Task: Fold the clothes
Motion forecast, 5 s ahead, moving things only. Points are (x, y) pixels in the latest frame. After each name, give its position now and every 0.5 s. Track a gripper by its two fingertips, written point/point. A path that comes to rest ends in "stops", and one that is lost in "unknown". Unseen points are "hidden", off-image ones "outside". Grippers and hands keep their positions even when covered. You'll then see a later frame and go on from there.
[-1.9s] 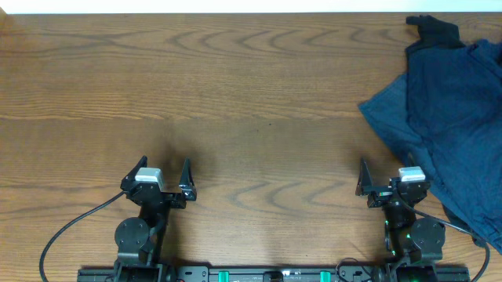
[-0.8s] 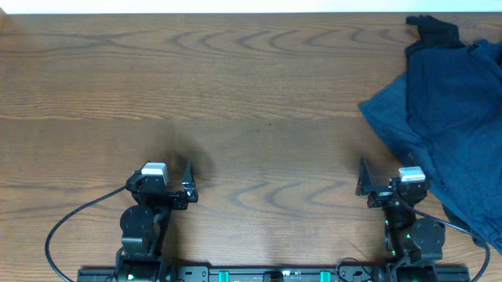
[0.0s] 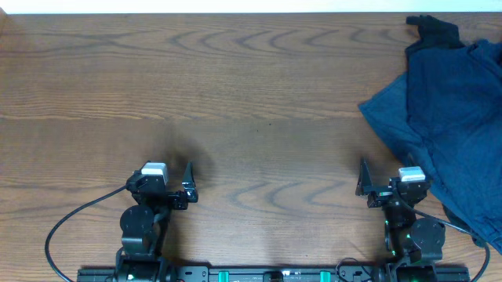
navy blue shorts: (461, 121) (461, 121) (461, 121) (461, 121) (461, 121) (461, 121) (402, 121) (326, 120) (241, 110) (224, 108) (233, 104)
robot's right gripper: (363, 159)/(406, 154) (363, 160)/(405, 157) (390, 158)/(436, 167) (421, 150)/(466, 169) (429, 136)/(460, 150) (438, 154)/(439, 155) (453, 114)/(453, 114) (282, 118)/(297, 105) (309, 125)/(331, 116) (294, 154)/(310, 148) (306, 142)/(306, 142)

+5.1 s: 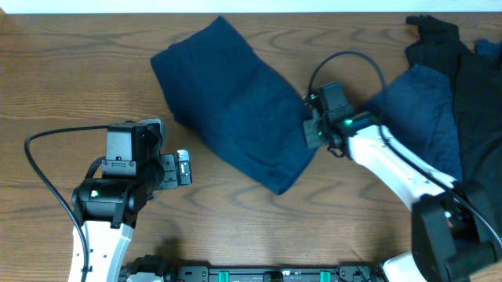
navy blue shorts: (235, 103) (252, 103) (241, 102) (230, 102) (222, 122) (221, 134) stops
robot's left gripper: (151, 155)/(192, 154) (151, 155)/(192, 154) (151, 155)/(192, 154) (151, 155)/(192, 154) (151, 155)/(192, 154) (155, 155)/(196, 155) (173, 156)/(211, 158) (217, 173)/(252, 184) (243, 182)/(274, 190) (247, 186)/(279, 195) (253, 187)/(279, 194)
robot's right gripper: (314, 132)/(314, 132) (325, 126)/(331, 125) (325, 134)/(333, 133) (320, 139)/(320, 139) (238, 185)/(238, 185) (205, 126)/(210, 120) (236, 112)/(252, 103) (349, 96)/(371, 99) (359, 109)/(382, 112) (353, 114)/(376, 118) (352, 115)/(376, 118)

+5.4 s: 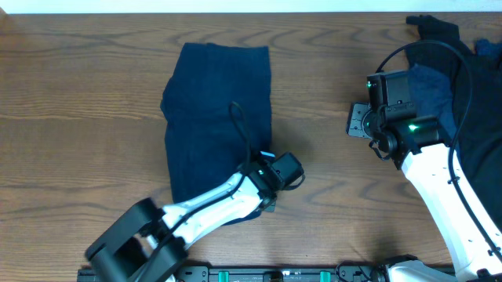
navy blue shorts: (219, 132) (220, 136) (221, 140) (220, 145) (220, 145) (220, 146) (235, 144) (250, 141) (257, 141) stops
robot's left gripper: (260, 193)/(261, 193) (221, 169)/(223, 169) (159, 146)/(160, 146) (149, 146)/(150, 146) (149, 146)/(150, 146) (148, 147)/(149, 146) (135, 107)/(136, 106) (140, 96)/(147, 94) (149, 123)/(181, 116) (183, 161)/(206, 153) (202, 173)/(226, 168)
robot's right gripper: (353, 115)/(375, 119) (327, 109)/(345, 108) (266, 98)/(284, 92) (263, 85)/(295, 79) (260, 81)/(278, 74) (276, 86)/(276, 86) (354, 127)/(354, 127) (364, 157)/(364, 157) (334, 148)/(372, 142) (310, 82)/(340, 80) (297, 85)/(316, 84)

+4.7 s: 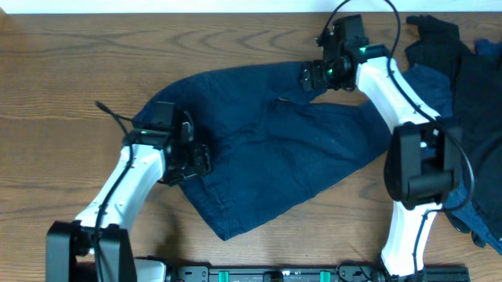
navy blue shorts: (257, 141) (259, 140) (266, 137) (286, 124) (286, 124) (286, 124) (286, 124) (286, 124) (286, 125) (280, 135) (260, 152)
robot's left gripper: (193, 167)/(216, 160) (205, 175)/(223, 171) (212, 183)/(213, 183) (213, 179)/(214, 179) (213, 137)/(227, 135) (222, 136)/(233, 133) (228, 135)/(237, 132) (221, 132)/(231, 129) (226, 128)/(237, 125) (219, 152)/(220, 151) (200, 155)/(200, 155)
robot's right gripper: (301, 80)/(330, 79) (306, 82)/(307, 82) (323, 65)/(323, 65) (352, 56)/(366, 60) (350, 95)/(359, 96) (346, 118)/(355, 118) (346, 129)/(355, 129) (345, 129)/(355, 129) (345, 130)/(355, 129) (345, 130)/(356, 130) (350, 131)/(361, 131)

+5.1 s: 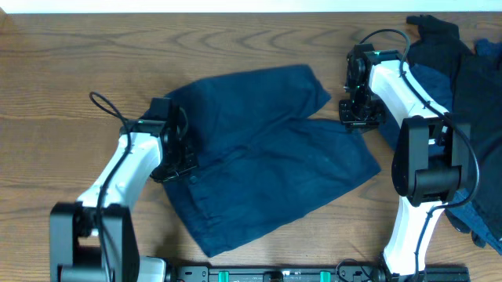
navy blue shorts: (255, 157) (239, 157) (232, 157) (243, 152) (266, 141) (271, 138) stops
robot's left gripper: (191, 165)/(191, 165) (166, 158)/(170, 156) (151, 153)/(155, 151) (155, 153)/(172, 147) (160, 150)/(179, 144) (167, 185)/(196, 176) (190, 206)/(207, 194) (196, 203)/(207, 190) (204, 196)/(205, 195) (202, 189)/(203, 188) (202, 189)/(203, 188)
robot's right gripper: (351, 132)/(362, 132) (335, 110)/(353, 110) (294, 87)/(315, 86) (295, 92)/(295, 92) (339, 77)/(357, 80) (361, 98)/(386, 99) (368, 107)/(394, 109) (368, 108)/(394, 110) (368, 119)/(396, 124) (351, 151)/(374, 165) (344, 215)/(357, 232)

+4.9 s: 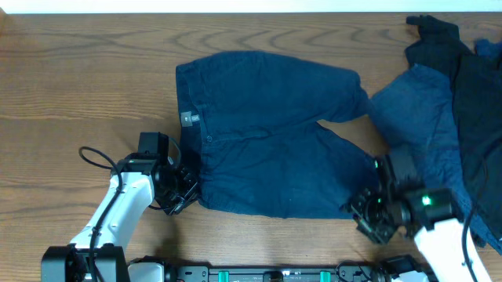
navy blue shorts: (273, 136) (273, 136) (272, 137) (268, 133) (262, 126) (260, 127) (238, 143) (233, 146) (233, 146) (233, 143) (232, 138)
robot's left gripper: (202, 189)/(203, 188) (202, 189)/(203, 188) (202, 189)/(203, 189) (201, 197)/(201, 197) (187, 168)/(188, 168) (168, 138)/(169, 137) (148, 113)/(149, 113) (150, 117)/(151, 116) (150, 119)/(151, 118) (150, 119)/(151, 119) (135, 116)/(135, 116)
robot's right gripper: (343, 209)/(358, 225) (354, 220)/(363, 238) (357, 212)/(366, 229) (364, 214)/(364, 214) (381, 145)/(381, 145) (388, 115)/(388, 115) (385, 78)/(385, 78) (319, 117)/(335, 120) (305, 136)/(319, 145) (311, 137)/(311, 137) (329, 97)/(329, 97)

